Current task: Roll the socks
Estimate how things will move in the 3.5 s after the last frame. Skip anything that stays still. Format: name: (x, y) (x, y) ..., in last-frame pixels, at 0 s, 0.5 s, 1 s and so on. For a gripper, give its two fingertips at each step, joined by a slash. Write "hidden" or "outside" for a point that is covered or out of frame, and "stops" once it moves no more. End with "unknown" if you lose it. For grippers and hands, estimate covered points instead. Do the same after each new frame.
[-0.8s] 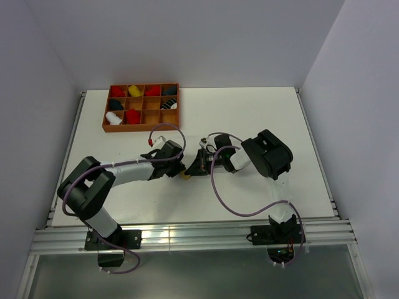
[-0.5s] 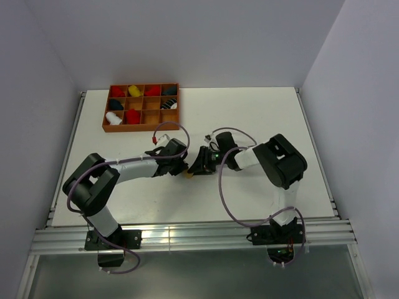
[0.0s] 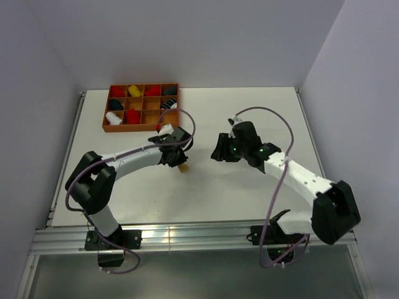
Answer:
tan rolled sock: (183, 167) (161, 117) (150, 110) (151, 118) hidden (149, 117) stops
robot's left gripper: (178, 162)/(182, 160) (155, 111)/(159, 109) (143, 105)/(146, 103) (150, 117)/(152, 115) (146, 121)/(154, 116) (140, 116)/(154, 105) (102, 109)/(122, 95) (59, 157)/(79, 140)
robot's right gripper: (212, 156)/(220, 157) (236, 138)/(253, 140) (235, 140)/(253, 142) (232, 143)/(249, 144) (233, 146)/(249, 147) (237, 144)/(254, 144) (267, 139)/(288, 143) (290, 149)/(311, 156)

